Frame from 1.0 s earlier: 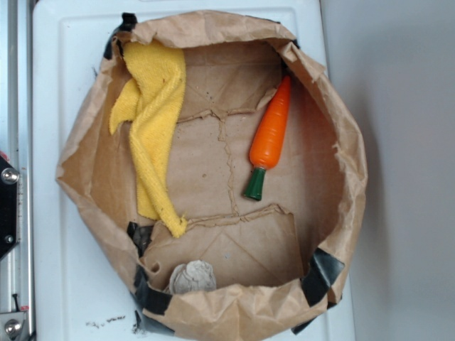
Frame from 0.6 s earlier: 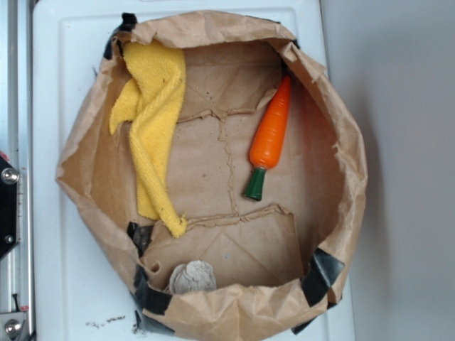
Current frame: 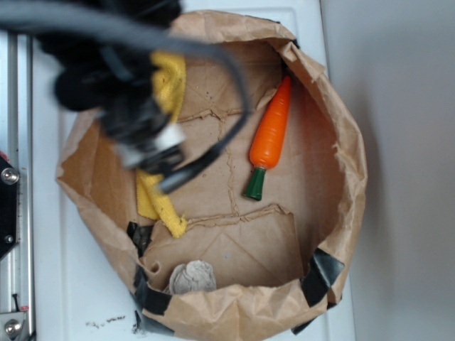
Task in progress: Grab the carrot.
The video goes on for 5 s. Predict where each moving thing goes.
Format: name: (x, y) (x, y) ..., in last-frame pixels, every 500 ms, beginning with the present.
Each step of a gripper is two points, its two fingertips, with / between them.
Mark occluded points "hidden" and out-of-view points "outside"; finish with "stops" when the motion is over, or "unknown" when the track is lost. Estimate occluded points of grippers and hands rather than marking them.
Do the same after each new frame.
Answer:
black robot gripper: (151, 151)/(124, 96) (206, 129)/(179, 77) (210, 125)/(183, 71) (246, 193)/(245, 115) (277, 183)/(269, 108) (284, 168)/(278, 100) (274, 156)/(274, 103) (267, 156)/(263, 109) (259, 155)/(252, 115) (280, 147)/(270, 105) (309, 146)/(295, 103)

